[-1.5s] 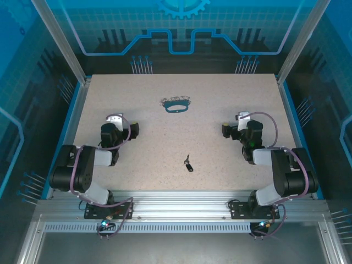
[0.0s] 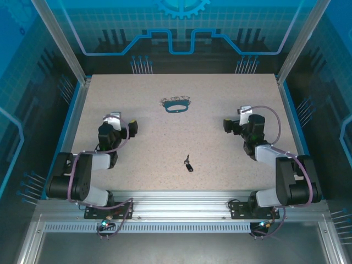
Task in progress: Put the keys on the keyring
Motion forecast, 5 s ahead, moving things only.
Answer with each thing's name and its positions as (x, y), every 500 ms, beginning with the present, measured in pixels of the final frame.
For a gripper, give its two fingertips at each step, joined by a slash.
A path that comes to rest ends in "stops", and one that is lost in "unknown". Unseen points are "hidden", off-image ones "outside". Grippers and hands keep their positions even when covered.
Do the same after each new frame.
robot's left gripper: (115, 121)/(133, 121) (111, 108)/(130, 107) (127, 107)/(146, 104) (134, 111)/(152, 108) (139, 112)/(156, 109) (140, 113)/(157, 109) (141, 113)/(158, 109) (143, 113)/(160, 110) (149, 115)/(166, 113) (151, 121)/(168, 120) (151, 119)/(169, 118)
robot's right gripper: (228, 119)/(246, 116) (233, 101)/(252, 103) (200, 93)/(211, 94) (186, 100)/(194, 101) (184, 98)/(190, 99) (185, 101)/(189, 102) (187, 102)/(187, 102) (189, 105)/(189, 105) (190, 114)/(191, 114) (187, 108)/(194, 109) (187, 104)/(193, 105)

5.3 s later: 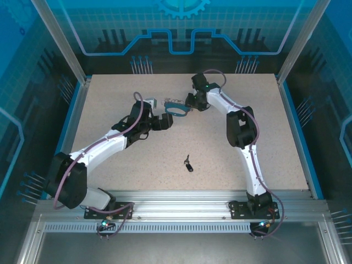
metal key holder with rings: (177, 108) (177, 108) (177, 108) (178, 112) (175, 122) (167, 134) stops
robot's right gripper: (188, 106)/(193, 107) (188, 104)/(191, 105) (189, 105)/(190, 106) (191, 113)/(191, 113) (187, 127)/(187, 127) (180, 136)/(181, 136) (179, 137)/(187, 138) (172, 144)/(179, 144) (173, 143)/(179, 143) (175, 138)/(181, 138) (173, 142)/(179, 142)

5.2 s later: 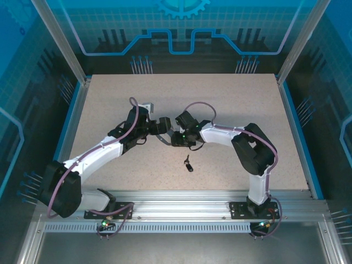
robot's right gripper: (174, 143)/(179, 143) (175, 138)/(181, 139) (177, 135)/(182, 135) (177, 135)/(183, 135) (180, 135)/(185, 136) (178, 136)/(182, 136) (178, 134)/(182, 134) (179, 133)/(181, 133) (181, 134)/(182, 134) (181, 141)/(181, 141) (181, 143)/(182, 142)

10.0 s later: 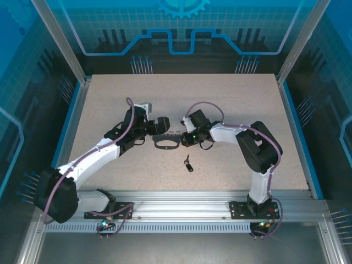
metal key holder with rings: (167, 141) (167, 141) (166, 140) (167, 135) (186, 130) (175, 122) (177, 120) (174, 123) (178, 125) (181, 126) (179, 119)
robot's left gripper: (150, 124)/(167, 122) (150, 124)/(167, 122) (150, 124)/(167, 122) (150, 124)/(167, 122) (158, 118)/(172, 119) (166, 107)/(171, 108) (172, 106)/(175, 107) (175, 107)/(177, 108) (175, 109)/(177, 110) (178, 110)/(179, 110) (180, 109)/(180, 109)
robot's right gripper: (182, 142)/(183, 141) (181, 140)/(184, 139) (183, 139)/(183, 139) (182, 130)/(182, 130) (181, 117)/(181, 116) (181, 110)/(181, 110) (179, 111)/(179, 110) (179, 111)/(179, 111) (180, 110)/(181, 110) (180, 110)/(181, 110) (183, 109)/(185, 107)

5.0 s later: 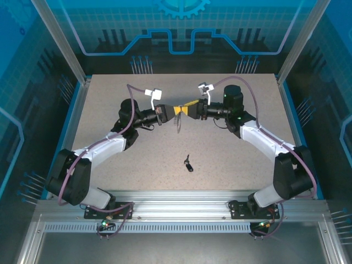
metal key holder with rings: (179, 119) (177, 120) (180, 124) (180, 122) (178, 126) (179, 127) (177, 117) (175, 108) (173, 107) stops
robot's left gripper: (180, 109)/(180, 109) (179, 106)/(179, 107) (177, 109)/(177, 109) (178, 110)/(178, 111) (179, 112)/(179, 113) (180, 112)/(180, 112) (178, 107)/(178, 107) (171, 95)/(171, 96) (168, 91)/(168, 91) stops
robot's right gripper: (183, 109)/(185, 107) (196, 104)/(200, 101) (186, 111)/(189, 108) (185, 111)/(187, 107) (182, 111)/(184, 107) (182, 112)/(183, 109) (193, 108)/(195, 104) (189, 101)/(192, 98) (181, 93)/(183, 91) (173, 91)/(175, 89) (172, 89)/(172, 88)

